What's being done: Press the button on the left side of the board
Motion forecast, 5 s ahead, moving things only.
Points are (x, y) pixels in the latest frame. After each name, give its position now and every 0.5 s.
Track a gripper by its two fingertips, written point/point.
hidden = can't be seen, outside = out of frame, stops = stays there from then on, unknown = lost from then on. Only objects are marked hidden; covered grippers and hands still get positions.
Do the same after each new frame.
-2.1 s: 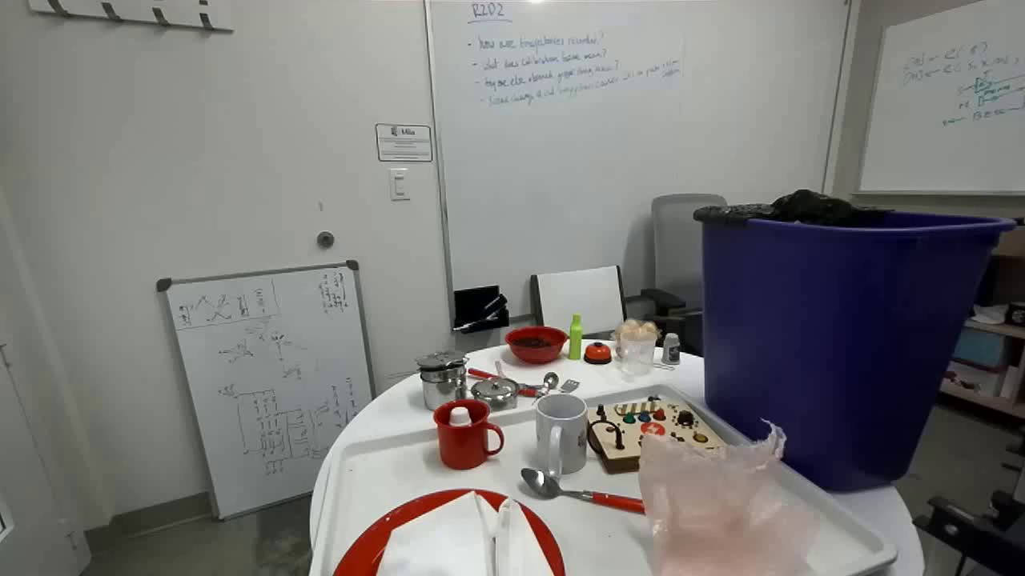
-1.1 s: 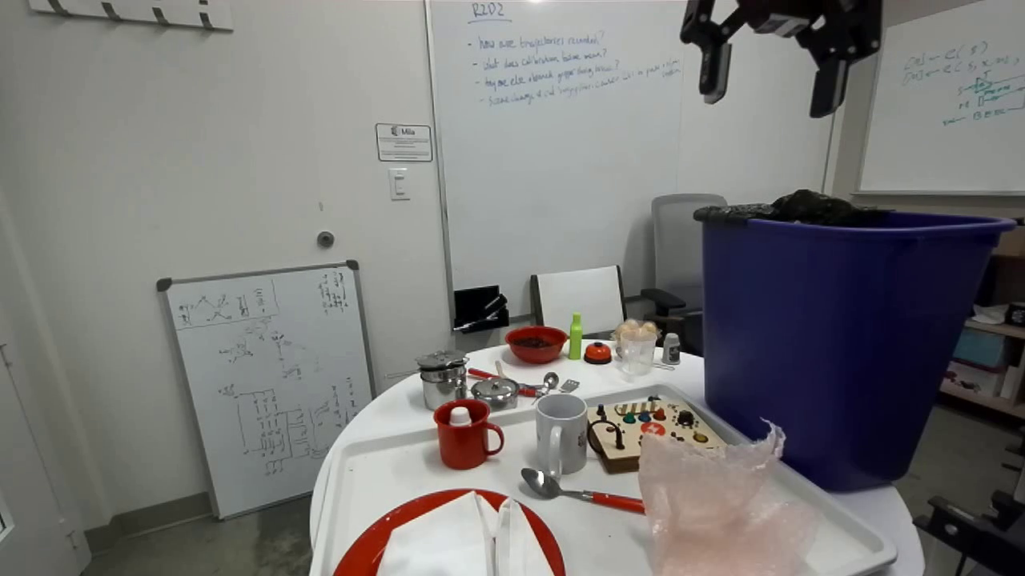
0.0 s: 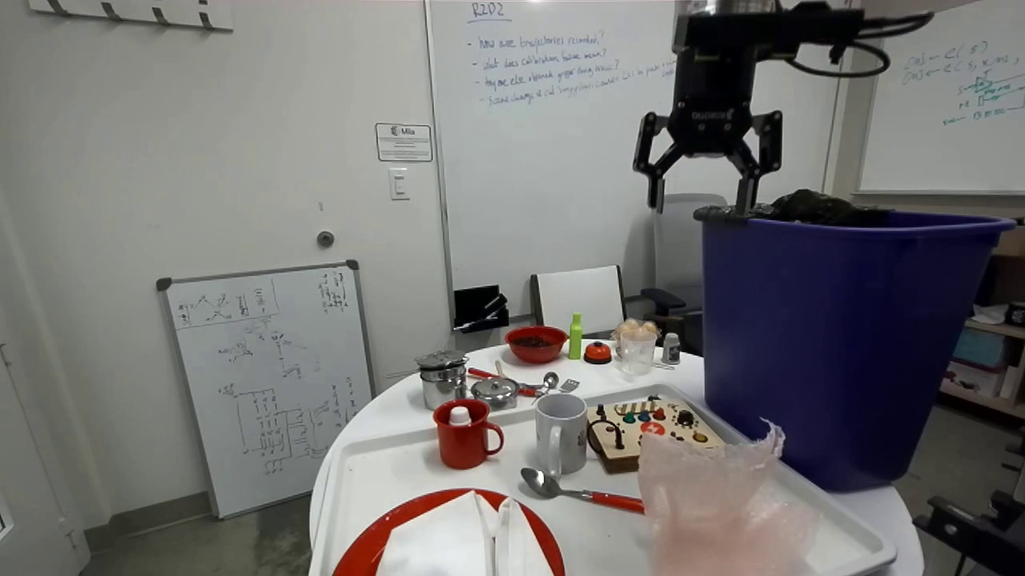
gripper: (737, 214)/(659, 214) (692, 268)/(626, 274) (692, 268)/(627, 274) (680, 281)/(630, 289) (646, 303)/(630, 306) (619, 323)/(617, 324) (615, 332)/(611, 333) (623, 363)/(619, 363) (625, 387)/(621, 388) (628, 401)/(624, 402) (620, 406)/(617, 406)

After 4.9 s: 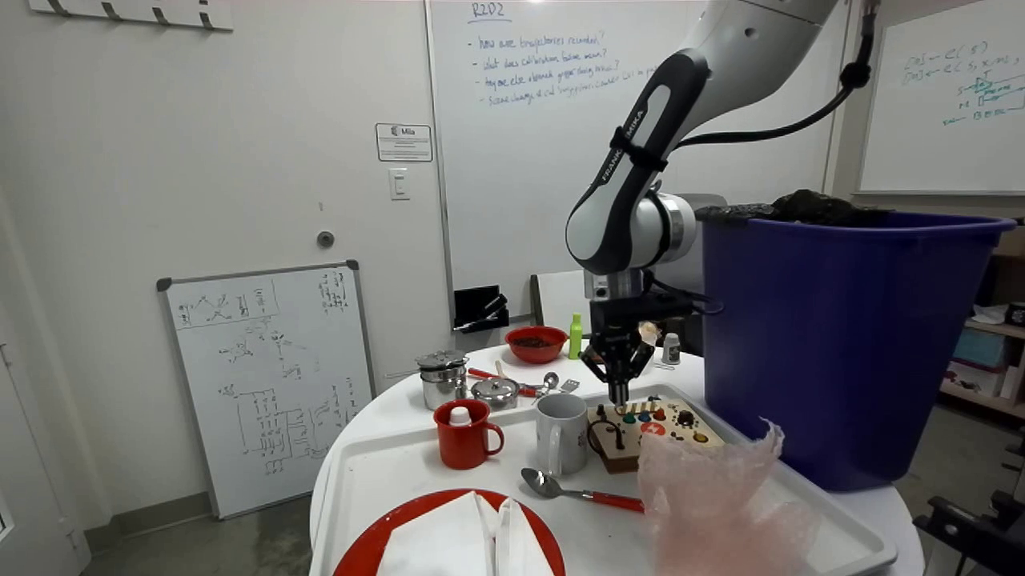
gripper: (621, 404)/(617, 405) (618, 415)/(614, 415) (612, 416)/(609, 417) (611, 420)/(608, 421) (612, 423)/(608, 424) (612, 426)/(608, 427) (611, 427)/(607, 427) (611, 426)/(607, 427) (611, 426)/(607, 427) (610, 426)/(606, 427) (609, 369)/(606, 369)

